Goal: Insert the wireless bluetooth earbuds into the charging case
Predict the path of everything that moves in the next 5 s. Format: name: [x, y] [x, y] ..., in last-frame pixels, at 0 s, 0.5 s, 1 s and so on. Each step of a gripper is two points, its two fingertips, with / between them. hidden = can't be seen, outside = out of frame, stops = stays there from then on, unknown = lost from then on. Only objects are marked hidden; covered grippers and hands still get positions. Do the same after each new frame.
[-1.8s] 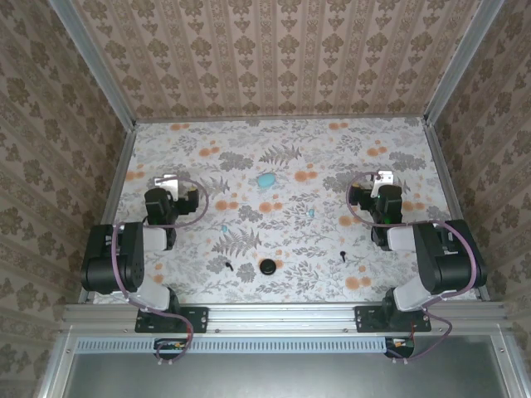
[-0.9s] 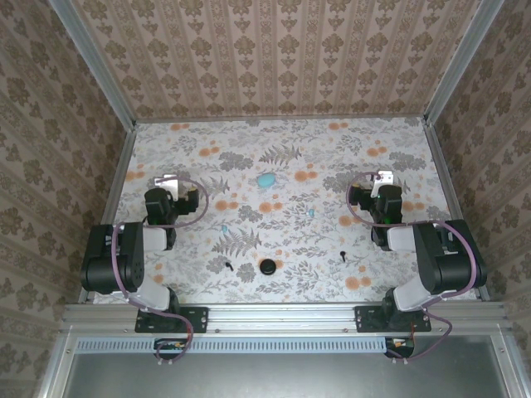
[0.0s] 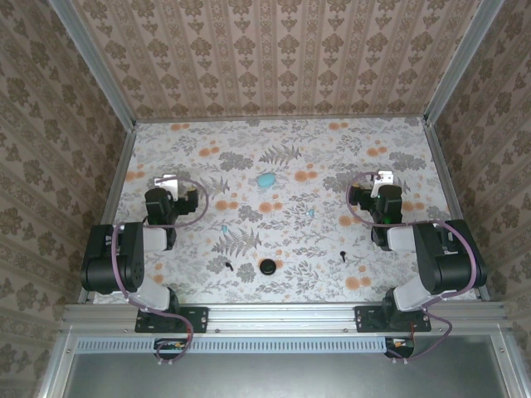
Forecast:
robot's left gripper: [162, 190]/[190, 190] [139, 181]/[170, 174] [184, 214]/[213, 208] [197, 232]/[226, 228] [211, 230]/[237, 226] [216, 233]/[241, 228] [216, 235]/[240, 229] [212, 232]/[235, 224] [220, 224]/[233, 214] [254, 216]/[263, 211] [270, 227]/[279, 222]
robot's right gripper: [356, 185]/[385, 186] [353, 168]/[383, 170] [268, 247]/[289, 228] [265, 281]/[278, 257] [263, 271]/[278, 250] [261, 273]/[274, 253] [264, 271]/[275, 255] [267, 268]/[275, 257] [274, 258]/[281, 247] [269, 234]/[276, 223] [270, 231]/[278, 219]

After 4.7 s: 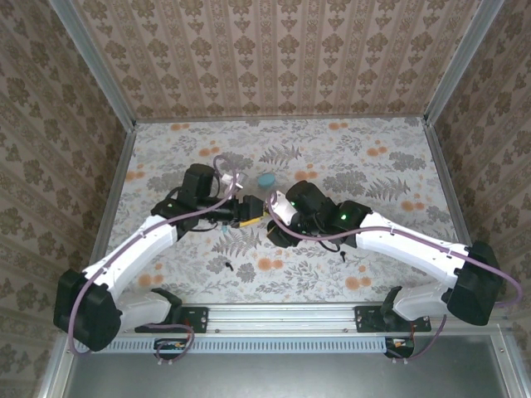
black round charging case: hidden hidden hidden [255, 178] [251, 165] [251, 159] [251, 158] [257, 157] [271, 164] [281, 182] [288, 197]
robot's left gripper: [260, 218]/[269, 213] [274, 224]/[279, 221] [269, 211]/[270, 210] [252, 179]/[253, 179] [248, 165]/[249, 165] [248, 160]/[248, 159] [249, 160]/[249, 159] [246, 163]/[248, 161] [237, 168]/[243, 176] [271, 189]/[270, 202] [278, 195]/[278, 204]
robot's right gripper: [270, 234]/[278, 223] [272, 227]/[279, 216] [273, 217]/[287, 204] [276, 182]/[288, 182] [263, 161]/[270, 166] [261, 157]/[264, 161] [256, 156]/[258, 159] [256, 158]/[257, 159] [278, 165]/[279, 165] [287, 186]/[288, 185] [291, 193]/[292, 191]

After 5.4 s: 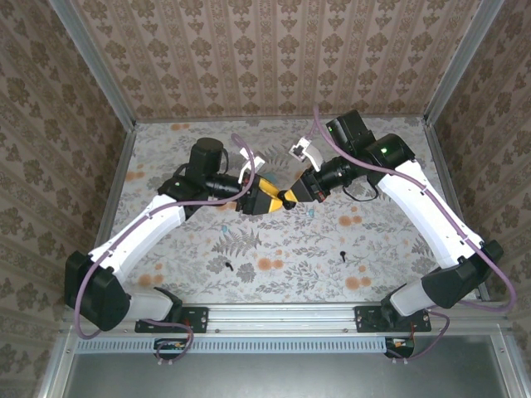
black round charging case: [287, 199] [287, 202] [284, 201] [282, 199] [279, 197] [282, 201] [285, 204] [285, 200] [271, 178] [268, 167] [268, 167]
robot's left gripper: [280, 195]/[281, 205] [264, 193]/[264, 217] [270, 198]/[272, 218] [272, 196]/[274, 214] [264, 195]/[267, 215] [272, 188]/[272, 203] [280, 193]/[280, 204] [282, 199]/[282, 201] [261, 175]/[262, 176] [258, 162]/[259, 163] [260, 166]/[261, 168]
robot's right gripper: [289, 195]/[290, 194] [289, 198]/[290, 196] [282, 197]/[282, 196] [281, 195]/[281, 194] [283, 192]/[284, 191] [289, 197]/[290, 196] [287, 199]/[288, 198] [288, 198]/[289, 196] [289, 171]/[301, 164] [270, 152]/[278, 151] [275, 161]/[280, 159]

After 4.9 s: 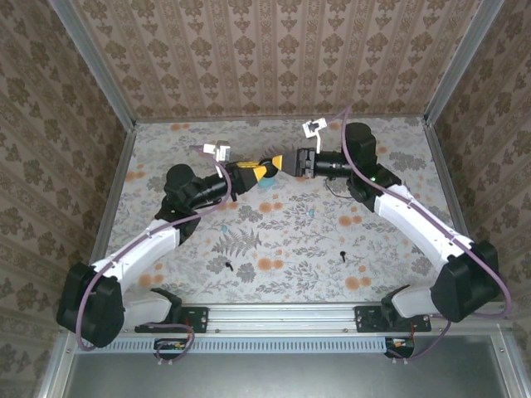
black round charging case: [268, 167] [267, 167] [267, 170] [266, 173] [266, 174] [266, 175] [266, 176] [266, 179] [263, 183] [246, 191] [214, 204]
robot's left gripper: [263, 167]/[264, 168] [261, 166]/[262, 168] [262, 165]/[263, 167] [256, 168]/[260, 174] [267, 179]/[268, 186] [268, 180]/[269, 186] [268, 178]/[269, 184] [269, 182]/[269, 184] [265, 190]/[266, 192] [248, 195]/[249, 198] [212, 209]/[214, 212]
robot's right gripper: [273, 160]/[279, 159] [271, 164]/[274, 163] [272, 163]/[273, 163] [271, 168]/[272, 168] [272, 171]/[273, 170] [273, 172]/[273, 171] [272, 173]/[273, 172] [272, 175]/[275, 173] [275, 172]/[280, 170] [290, 171]/[300, 171] [249, 227]/[262, 224]

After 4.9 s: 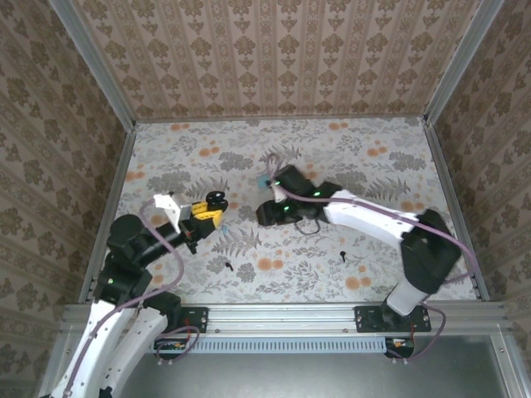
black round charging case: [217, 202] [205, 209] [196, 215] [196, 215] [199, 214] [213, 208] [244, 202] [274, 198] [277, 192] [275, 194] [275, 196]
robot's left gripper: [217, 207]/[219, 210] [199, 219]/[202, 221] [197, 220]/[200, 222] [197, 220]/[200, 222] [198, 220]/[201, 223] [212, 212]/[215, 214] [245, 209]/[247, 211] [274, 202]/[276, 205] [277, 197]/[279, 200] [276, 200]/[278, 203] [277, 203]/[278, 205]
robot's right gripper: [260, 218]/[273, 216] [224, 251]/[234, 246] [222, 265]/[231, 258] [226, 266]/[232, 261] [232, 261]/[234, 259] [266, 219]/[268, 219] [286, 190]/[288, 189] [290, 188]/[292, 187] [284, 190]/[286, 189] [282, 190]/[283, 189] [279, 189]/[280, 188]

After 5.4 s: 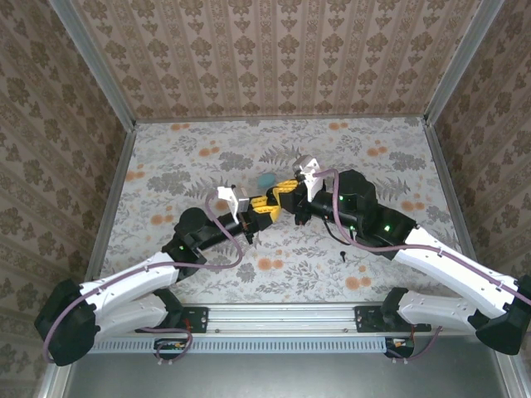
robot's right gripper: [276, 190]/[277, 189] [273, 193]/[274, 192] [273, 196]/[274, 195] [272, 203]/[276, 198] [272, 200]/[286, 187] [292, 183]/[301, 179] [285, 198]/[289, 196] [281, 198]/[285, 196] [277, 200]/[281, 199] [275, 203]/[279, 201] [281, 199]/[285, 197]

